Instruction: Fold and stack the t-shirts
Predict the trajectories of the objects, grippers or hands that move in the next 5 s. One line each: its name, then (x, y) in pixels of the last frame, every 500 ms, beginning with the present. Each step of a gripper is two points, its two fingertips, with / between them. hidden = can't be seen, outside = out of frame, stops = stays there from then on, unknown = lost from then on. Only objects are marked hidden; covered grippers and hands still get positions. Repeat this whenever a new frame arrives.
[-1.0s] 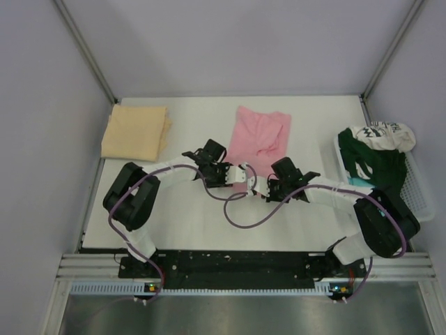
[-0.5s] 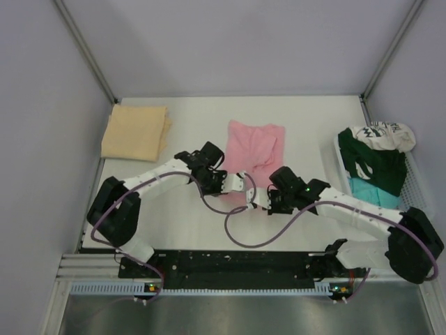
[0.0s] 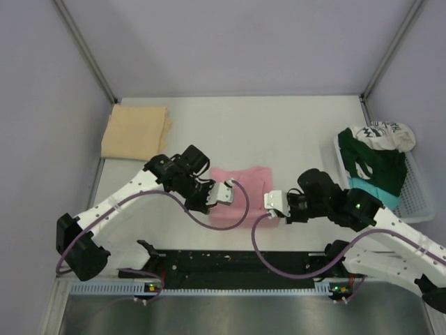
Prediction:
pink t-shirt: (243, 198) (242, 191) (241, 177) (244, 166) (249, 161) (249, 161) (248, 162) stops
robot's left gripper: (208, 213)/(208, 213) (207, 176)/(207, 176) (214, 157)/(214, 157) (212, 133)/(217, 137) (217, 145)/(219, 146) (224, 145)/(226, 146) (218, 143)/(221, 144) (222, 174)/(224, 175) (217, 166)/(220, 169) (214, 160)/(224, 161) (226, 162)/(226, 162)
robot's right gripper: (279, 212)/(279, 211) (273, 171)/(273, 171) (274, 158)/(274, 158) (273, 144)/(275, 143) (271, 140)/(274, 140) (265, 169)/(266, 169) (260, 167)/(261, 167) (265, 177)/(266, 178) (265, 178)/(271, 179) (273, 166)/(282, 168) (274, 162)/(290, 164)

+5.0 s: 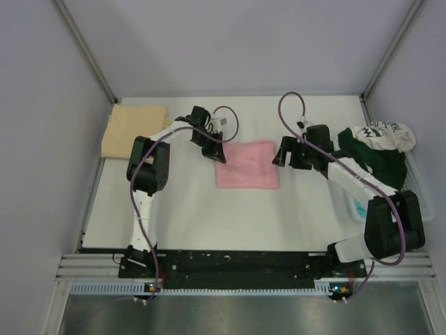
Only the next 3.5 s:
pink t-shirt: (247, 165) (207, 154) (173, 137) (151, 124) (145, 125) (142, 126) stops
robot's left gripper: (225, 162)/(225, 162) (188, 142)/(188, 142) (153, 121)/(153, 121) (130, 100)/(130, 100) (99, 99)/(119, 112) (117, 113)/(138, 126) (167, 166)/(184, 179) (163, 167)/(184, 175)
robot's right gripper: (273, 162)/(291, 164) (281, 163)/(303, 163) (285, 171)/(307, 171) (287, 172)/(310, 171) (288, 173)/(311, 172) (287, 174)/(310, 172) (288, 178)/(311, 177) (292, 184)/(315, 183)

